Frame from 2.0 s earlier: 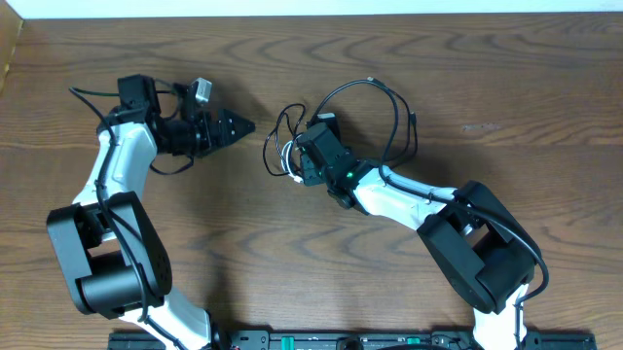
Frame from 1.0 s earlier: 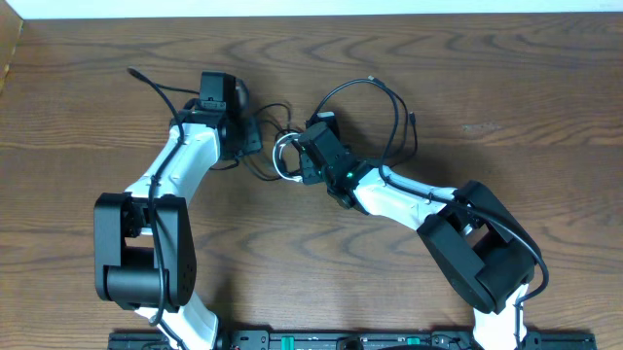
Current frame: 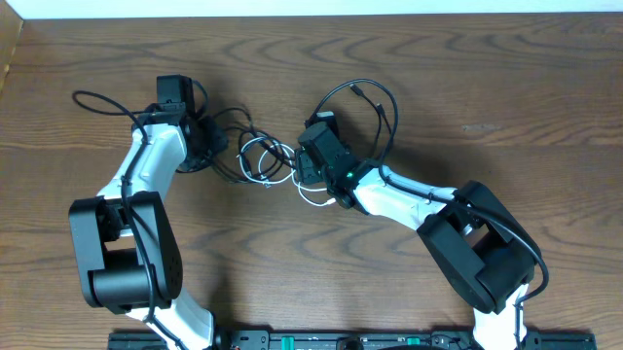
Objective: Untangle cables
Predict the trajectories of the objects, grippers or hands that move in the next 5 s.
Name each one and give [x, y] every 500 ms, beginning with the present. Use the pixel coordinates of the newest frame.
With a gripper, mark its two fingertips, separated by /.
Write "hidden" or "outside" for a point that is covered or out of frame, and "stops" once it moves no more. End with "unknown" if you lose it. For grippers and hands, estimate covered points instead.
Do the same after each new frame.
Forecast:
black cable: [282, 150] [287, 150] [291, 150] [292, 150] [292, 151] [292, 153] [292, 154] [291, 158] [283, 172] [274, 183] [278, 182]
white cable: [280, 169] [284, 169] [287, 169] [288, 169] [288, 170] [289, 172] [291, 173] [290, 177] [277, 191] stops
robot's left gripper: [207, 152]/[220, 143] [221, 148]/[234, 141] [194, 160]/[210, 149] [243, 141]/[268, 134] [249, 143]/[268, 138] [232, 144]/[235, 143] [229, 144]/[235, 143] [240, 145]/[263, 138] [218, 147]/[243, 140] [205, 152]/[229, 142] [207, 153]/[231, 142]
robot's right gripper: [298, 157]/[325, 152] [302, 156]/[319, 153] [303, 157]/[320, 154] [307, 157]/[314, 156] [304, 162]/[310, 161] [291, 164]/[291, 164] [307, 117]/[307, 117] [285, 145]/[291, 143] [256, 185]/[265, 181] [254, 177]/[265, 171] [279, 170]/[295, 162]

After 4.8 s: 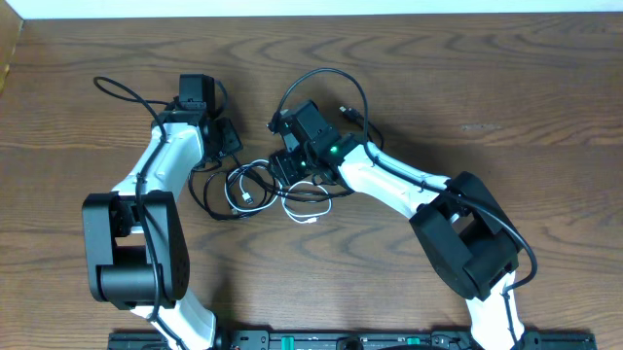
white cable: [274, 193] [273, 194] [273, 194] [271, 194] [271, 194] [271, 198] [269, 193] [281, 180] [304, 167] [334, 157] [354, 154]
robot's right gripper: [269, 170]/[287, 161] [286, 197]/[299, 189] [278, 219]/[296, 203] [285, 244]/[297, 227] [283, 248]/[300, 223] [295, 232]/[295, 232] [277, 198]/[277, 198] [267, 147]/[267, 147] [310, 107]/[310, 107] [374, 89]/[374, 89] [403, 92]/[403, 92]

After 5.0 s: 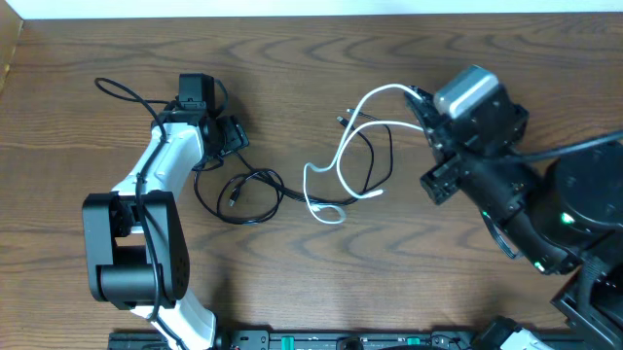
white cable: [354, 154] [389, 134] [428, 118] [482, 131] [486, 144] [478, 149] [469, 152] [464, 154] [460, 152] [470, 146] [533, 172]
robot's right gripper: [403, 92]/[403, 92] [413, 80]/[413, 80] [490, 58]/[490, 58] [553, 64]/[553, 64] [527, 86]/[527, 86] [487, 105]/[496, 107] [466, 108]/[498, 117] [469, 136]/[469, 136] [455, 146]/[465, 150] [471, 151]/[471, 151] [550, 186]/[551, 187]

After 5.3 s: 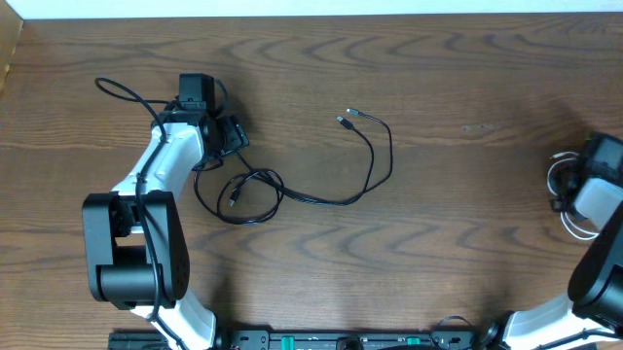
white cable: [574, 193] [571, 177] [579, 174] [586, 169] [592, 166] stops
robot's left gripper: [207, 152]/[239, 138] [207, 152]/[239, 138] [207, 152]/[239, 138] [207, 152]/[239, 138] [207, 152]/[239, 138] [208, 152]/[238, 138] [229, 145]/[231, 144] [251, 150]/[252, 149] [253, 174]/[255, 173] [236, 179]/[250, 166] [243, 188]/[252, 171]
robot's right gripper: [577, 193]/[577, 193] [575, 180]/[575, 180] [584, 179]/[584, 179] [596, 165]/[596, 165] [596, 156]/[607, 166] [594, 122]/[621, 148] [489, 114]/[522, 139] [392, 126]/[429, 135] [357, 138]/[396, 139] stops

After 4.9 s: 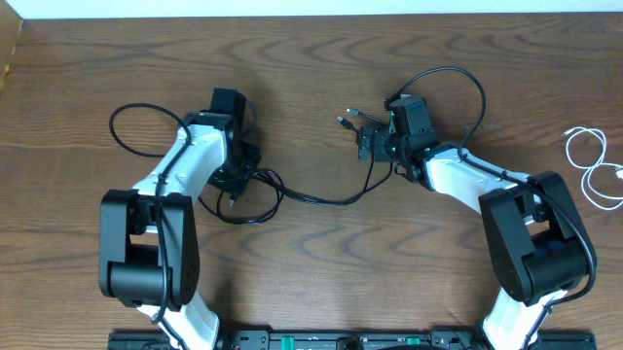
black cable: [290, 180] [290, 180] [291, 185] [288, 191] [290, 196] [292, 187] [294, 181] [292, 180] stops
robot's left gripper: [239, 187]/[249, 171] [247, 187]/[252, 169] [249, 190]/[252, 172] [252, 179]/[252, 178] [248, 169]/[249, 166] [260, 151]/[261, 149] [274, 144]/[276, 142] [275, 144]/[278, 143] [282, 151]/[306, 148] [278, 150]/[296, 146] [277, 149]/[296, 145]

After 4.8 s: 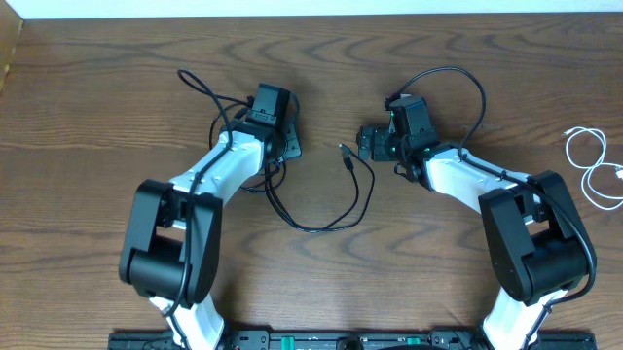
robot's left gripper: [274, 149]/[293, 145] [297, 145]/[318, 143] [280, 131]/[303, 130] [290, 122]/[314, 122] [298, 119]/[324, 120] [273, 109]/[300, 107] [276, 117]/[302, 112] [286, 119]/[311, 114] [278, 124]/[302, 118] [276, 131]/[300, 123] [302, 137]/[327, 133]

